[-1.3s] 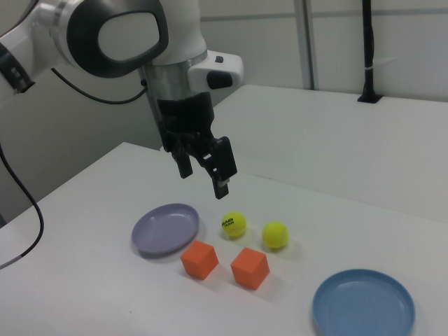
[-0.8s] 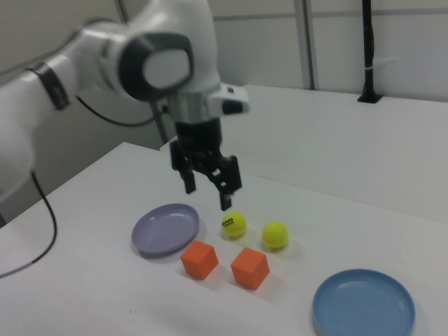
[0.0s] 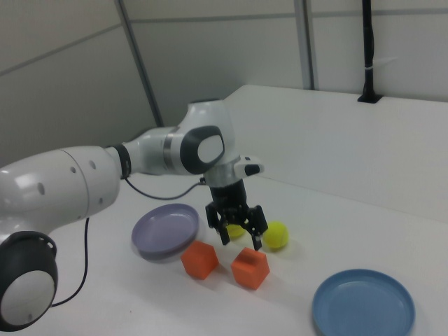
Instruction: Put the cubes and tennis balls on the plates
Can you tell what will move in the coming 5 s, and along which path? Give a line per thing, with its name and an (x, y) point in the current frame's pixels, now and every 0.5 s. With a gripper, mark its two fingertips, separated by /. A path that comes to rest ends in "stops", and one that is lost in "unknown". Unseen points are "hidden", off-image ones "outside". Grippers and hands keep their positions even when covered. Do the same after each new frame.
orange cube: (250, 268) (281, 274) (313, 281) (344, 287) (348, 293) stops
orange cube: (199, 260) (199, 260) (199, 260) (199, 260) (199, 260) (199, 260) (199, 260) (201, 259) (218, 261) (295, 272) (372, 283)
gripper: (257, 248)/(228, 243) (265, 270)/(237, 267) (283, 260)/(264, 257) (357, 288)/(334, 280) (364, 280)/(331, 266) (280, 229)/(250, 222) (215, 239)/(187, 236) (206, 258)/(179, 257) (211, 259)/(194, 259) (283, 246)/(265, 241) (385, 284)/(362, 273)

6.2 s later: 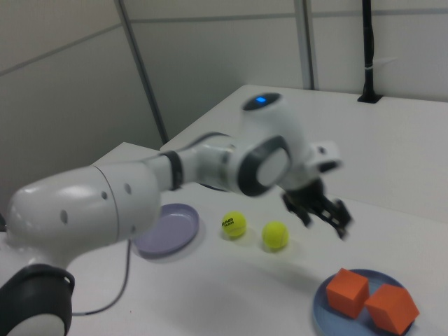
yellow tennis ball: (275, 235) (275, 235) (271, 230) (251, 208) (232, 185) (214, 195) (197, 212) (179, 230) stops
yellow tennis ball with logo: (234, 224) (234, 224) (234, 224) (234, 224) (234, 224) (234, 224) (234, 224) (234, 224) (225, 215) (217, 206) (209, 197)
gripper: (345, 237)/(312, 226) (276, 223)/(248, 218) (282, 231)/(254, 229) (285, 234)/(264, 234) (262, 187)/(242, 187) (188, 210)/(170, 210) (187, 207)/(165, 204) (234, 208)/(212, 204) (245, 219)/(223, 216) (244, 225)/(228, 222) (217, 198)/(201, 196)

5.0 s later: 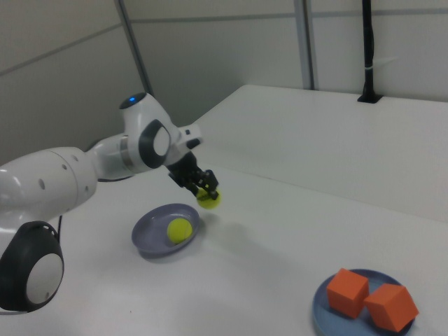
yellow tennis ball with logo: (209, 197) (187, 204) (165, 211) (153, 215) stops
gripper: (217, 198)/(201, 196) (178, 199)/(161, 197) (169, 177)/(146, 172) (194, 162)/(167, 159) (215, 175)/(183, 162) (225, 181)/(194, 166) (222, 187)/(192, 169) (217, 185)/(186, 167) stops

